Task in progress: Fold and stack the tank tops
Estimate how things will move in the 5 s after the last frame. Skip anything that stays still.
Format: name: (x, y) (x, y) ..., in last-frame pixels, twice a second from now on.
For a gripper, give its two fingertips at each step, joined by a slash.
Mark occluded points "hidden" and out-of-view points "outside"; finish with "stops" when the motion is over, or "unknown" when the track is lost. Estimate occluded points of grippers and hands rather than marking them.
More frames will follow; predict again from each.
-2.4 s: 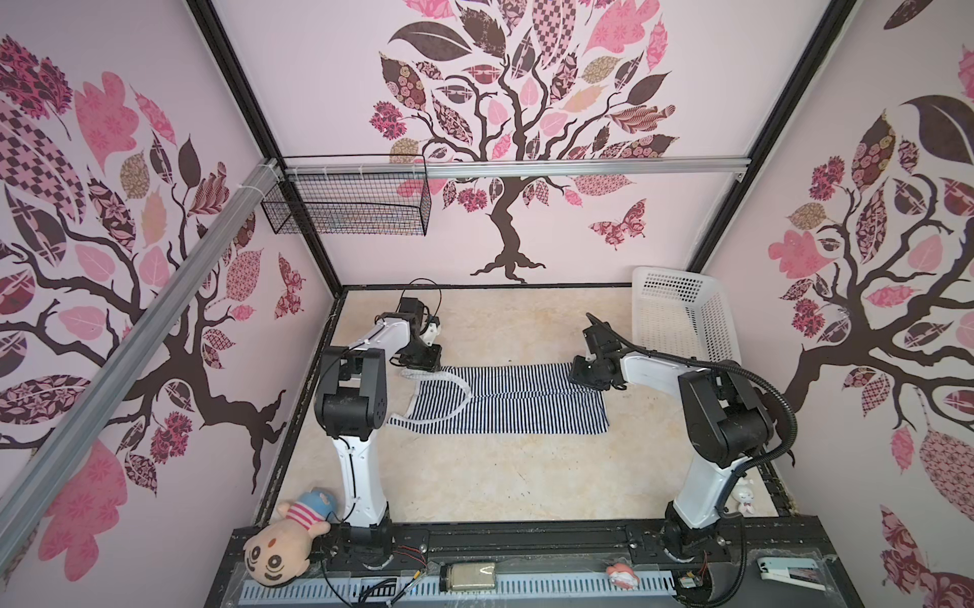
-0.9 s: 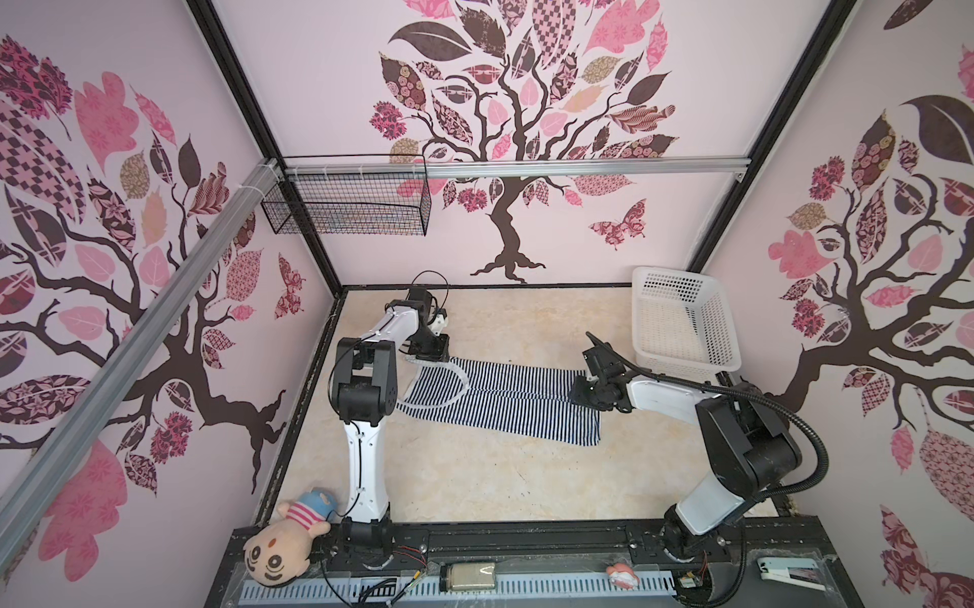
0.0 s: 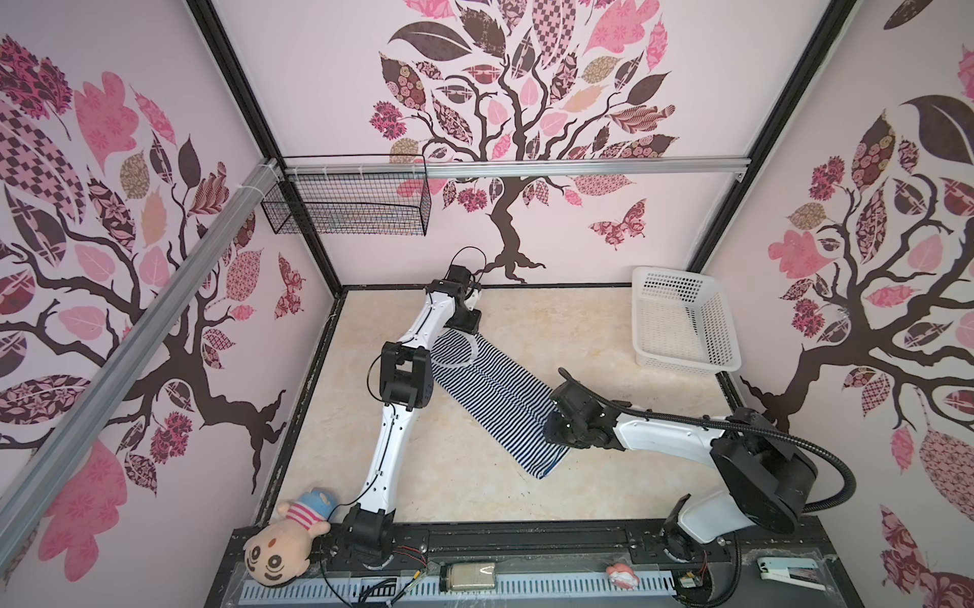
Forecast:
left gripper: (478, 331)/(473, 334) (485, 326)/(480, 329) (477, 326)/(471, 332) (445, 346)/(437, 355) (447, 361)/(442, 367) (448, 358)/(444, 361) (458, 344)/(453, 347) (461, 330)/(455, 336) (463, 317)/(456, 326) (448, 347)/(436, 358) (445, 412)/(430, 420)
right gripper: (548, 432)/(549, 439) (520, 450)/(521, 458) (515, 442)/(517, 451) (525, 419)/(528, 431) (525, 427)/(528, 437) (526, 435)/(529, 443) (519, 438)/(522, 445) (514, 433)/(517, 442) (510, 427)/(512, 439) (525, 419)/(530, 434) (534, 441)/(544, 455)

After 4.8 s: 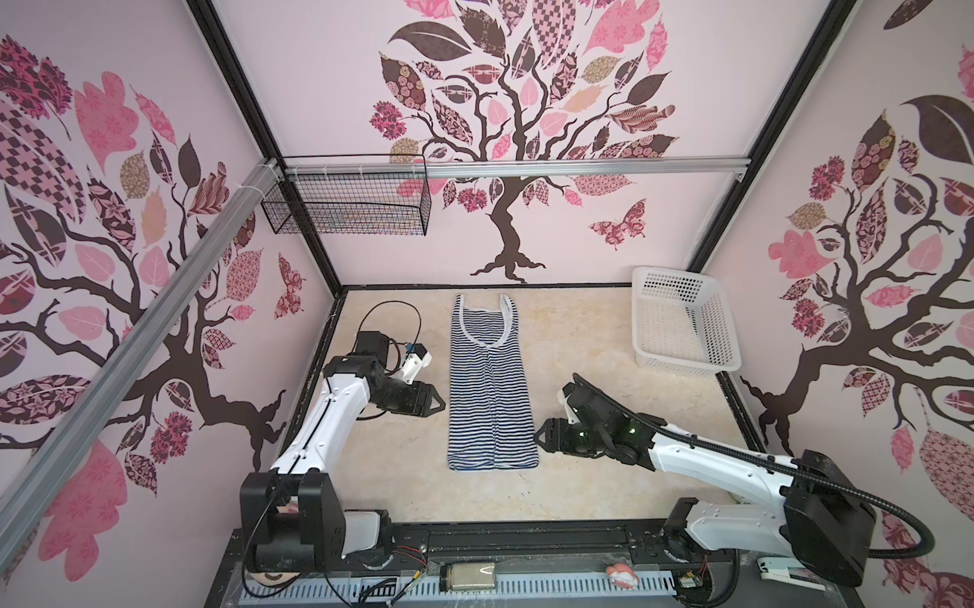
left gripper: (446, 404)/(432, 415) (443, 423)/(428, 429) (440, 452)/(419, 468) (448, 467)/(427, 482) (450, 478)/(432, 490) (451, 484)/(436, 497) (454, 485)/(440, 498) (455, 486)/(441, 499) (456, 486)/(444, 500) (457, 487)/(446, 499) (459, 488)/(453, 495)
right gripper: (536, 435)/(543, 450) (533, 450)/(545, 462) (536, 458)/(551, 471) (529, 455)/(544, 470) (525, 451)/(540, 467) (523, 448)/(539, 465) (523, 448)/(539, 465) (526, 450)/(539, 465) (528, 454)/(539, 465) stops

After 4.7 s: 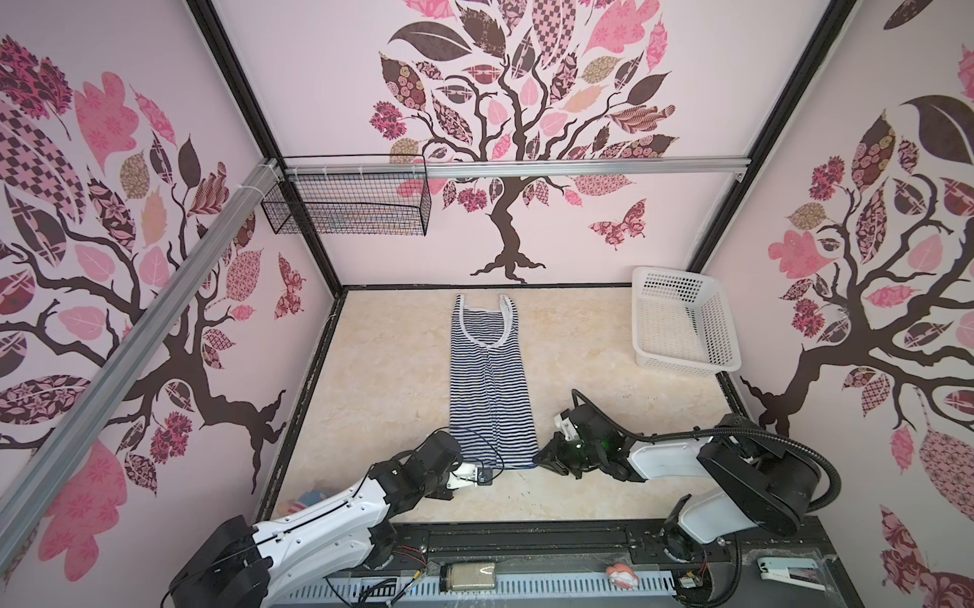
left gripper: (457, 488)/(447, 499) (460, 488)/(455, 494) (460, 489)/(455, 495) (456, 491)/(452, 497) (460, 469)/(456, 475) (460, 439)/(456, 445) (458, 417)/(454, 423) (456, 395)/(451, 400) (455, 382)/(450, 386) (455, 375)/(450, 380) (454, 368)/(445, 377)
right gripper: (533, 458)/(539, 465) (534, 458)/(537, 463) (533, 453)/(536, 457) (533, 441)/(536, 446) (526, 421)/(529, 425) (521, 403)/(524, 407) (517, 387)/(521, 391) (514, 371)/(517, 376) (512, 362)/(515, 367) stops

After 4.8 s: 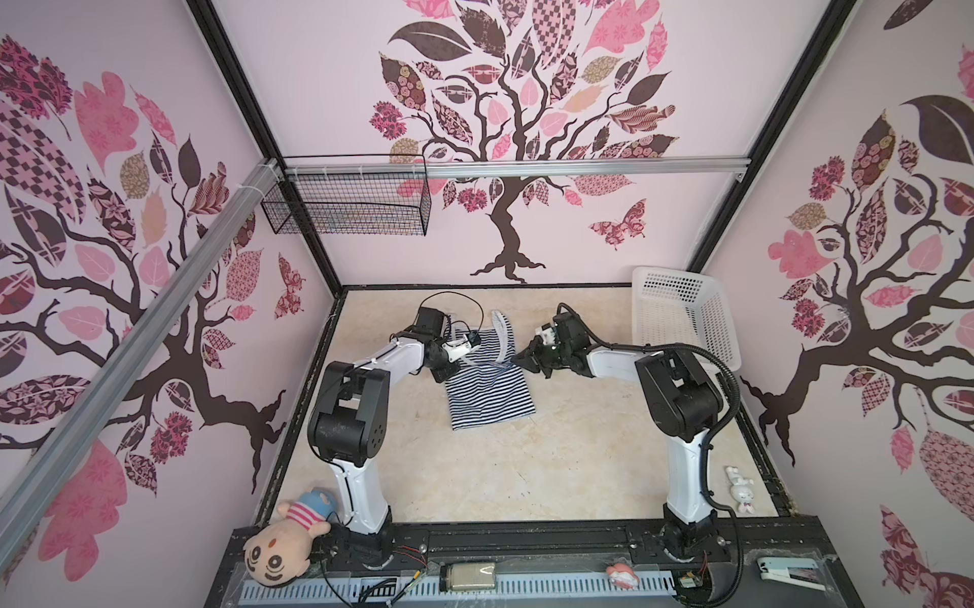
left gripper: (455, 371)/(449, 377) (452, 364)/(440, 376) (457, 368)/(444, 382) (460, 370)/(450, 382) (464, 373)/(456, 382) (466, 380)/(458, 387) (462, 387)/(450, 396) (464, 413)/(445, 426) (468, 423)/(449, 435) (473, 427)/(454, 437) (473, 422)/(456, 432)
right gripper: (511, 357)/(516, 363) (515, 353)/(522, 364) (508, 359)/(519, 368) (510, 369)/(520, 378) (512, 380)/(520, 388) (517, 393)/(525, 401) (523, 400)/(535, 412) (530, 403)/(544, 418) (532, 408)/(547, 424) (529, 405)/(543, 421) (528, 402)/(541, 417)

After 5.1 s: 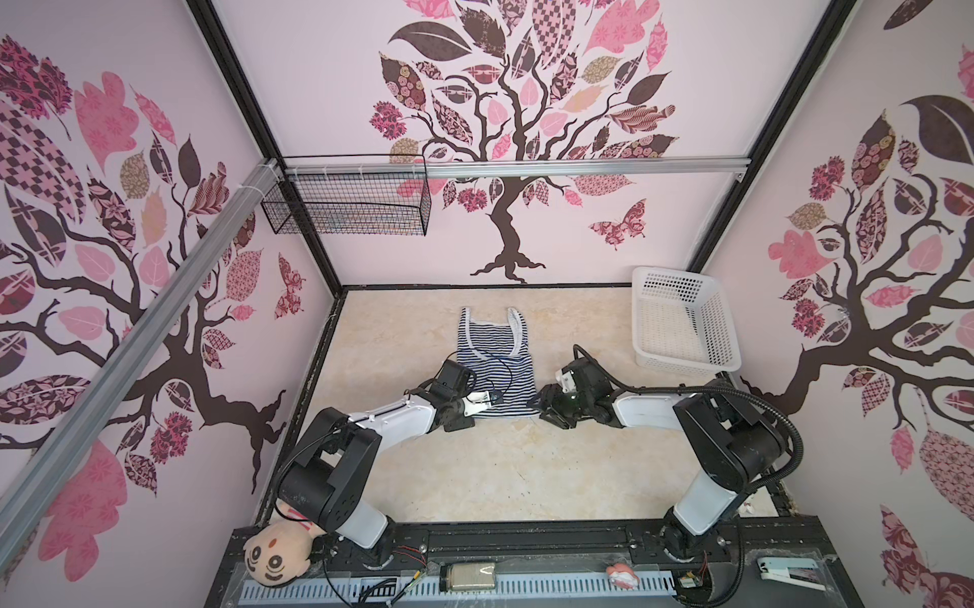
navy and white striped tank top: (496, 368) (496, 368) (496, 368) (496, 373) (505, 387) (512, 394) stops
left gripper: (473, 421)/(457, 430) (475, 419)/(461, 427) (473, 422)/(465, 428) (470, 428)/(464, 433) (467, 441)/(460, 446) (472, 452)/(463, 459) (484, 460)/(469, 468) (485, 467)/(466, 474) (488, 466)/(468, 473) stops
right gripper: (528, 401)/(540, 416) (529, 404)/(538, 415) (533, 408)/(538, 413) (538, 411)/(541, 415) (547, 420)/(550, 425) (554, 430)/(557, 435) stops

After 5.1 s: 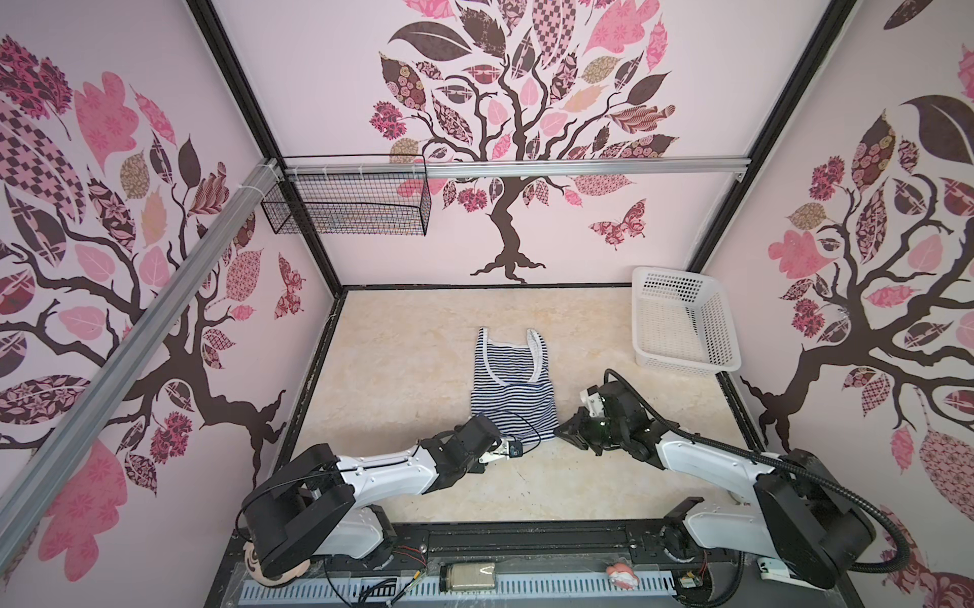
left gripper: (489, 464)/(476, 473) (487, 467)/(479, 474) (485, 470)/(479, 476) (484, 471)/(478, 477) (484, 439)/(478, 445) (489, 406)/(482, 410) (490, 387)/(484, 391) (490, 375)/(484, 380) (491, 367)/(484, 372) (489, 361)/(477, 370) (484, 346)/(468, 361)
right gripper: (554, 429)/(557, 433) (554, 429)/(557, 433) (552, 430)/(555, 435) (558, 427)/(562, 432) (551, 407)/(554, 412) (551, 378)/(554, 383) (548, 366)/(551, 371) (548, 359)/(551, 364) (546, 354)/(550, 359) (546, 351)/(553, 360) (548, 337)/(555, 349)

